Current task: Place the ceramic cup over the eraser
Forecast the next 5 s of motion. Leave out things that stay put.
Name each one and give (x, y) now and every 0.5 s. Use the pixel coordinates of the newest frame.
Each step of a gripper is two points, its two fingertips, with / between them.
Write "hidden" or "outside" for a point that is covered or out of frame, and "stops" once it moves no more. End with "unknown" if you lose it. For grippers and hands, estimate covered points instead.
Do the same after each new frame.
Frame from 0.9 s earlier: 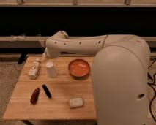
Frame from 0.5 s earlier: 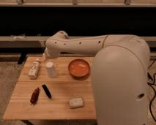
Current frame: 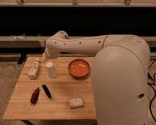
robot's right gripper: (43, 62)/(55, 59) (43, 62)/(55, 59) (43, 62)/(55, 59) (41, 62)/(53, 59) (41, 64)/(52, 60) (42, 67)/(53, 62) (43, 68)/(54, 63) (43, 69)/(53, 64) (43, 70)/(53, 65) (45, 71)/(52, 67) (49, 67)/(50, 66)

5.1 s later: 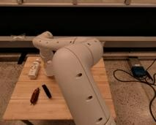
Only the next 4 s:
white ceramic cup: (50, 68) (49, 65) (44, 73) (41, 81) (44, 85) (46, 87) (47, 88) (49, 88) (51, 87)
robot's right gripper: (49, 66)/(50, 66) (47, 63)/(48, 62) (43, 69)/(44, 69) (40, 76)/(41, 76) (42, 81)/(43, 80) (43, 83)/(44, 82) (41, 85)/(45, 81) (38, 90)/(51, 80) (39, 88)/(54, 77)

